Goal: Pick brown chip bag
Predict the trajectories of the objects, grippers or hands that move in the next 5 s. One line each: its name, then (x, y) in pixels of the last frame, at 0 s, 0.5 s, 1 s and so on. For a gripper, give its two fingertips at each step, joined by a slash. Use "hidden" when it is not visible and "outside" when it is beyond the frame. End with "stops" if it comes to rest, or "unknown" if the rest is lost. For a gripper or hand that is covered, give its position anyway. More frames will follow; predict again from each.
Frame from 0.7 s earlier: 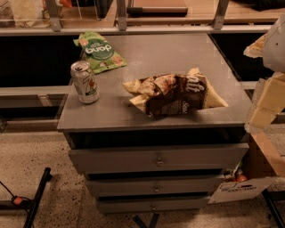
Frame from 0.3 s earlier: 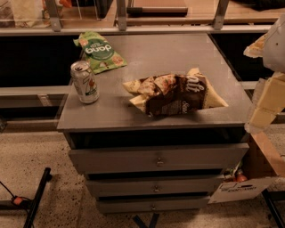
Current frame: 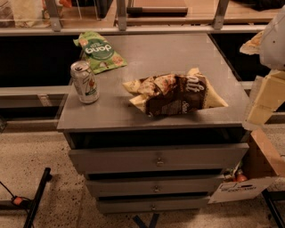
brown chip bag: (174, 94) (174, 94) (174, 94) (173, 95) (173, 96) (173, 96) (173, 97) (174, 100) (178, 106) (179, 103) (183, 91)
robot gripper with yellow fingers: (249, 128)/(241, 50) (222, 111)/(210, 42) (198, 104)/(188, 39) (175, 101)/(168, 40) (153, 98)/(149, 41) (151, 106)/(149, 54) (149, 113)/(149, 66) (149, 121)/(149, 81) (151, 128)/(150, 98) (152, 121)/(151, 96) (158, 106)/(154, 83)

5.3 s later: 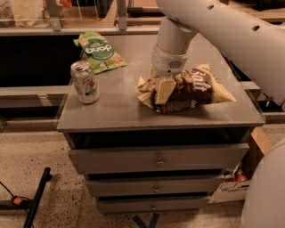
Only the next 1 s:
brown chip bag: (184, 89) (192, 73) (199, 38)
robot gripper with yellow fingers: (160, 105)/(155, 82) (167, 84)/(162, 63) (172, 47)/(169, 27)

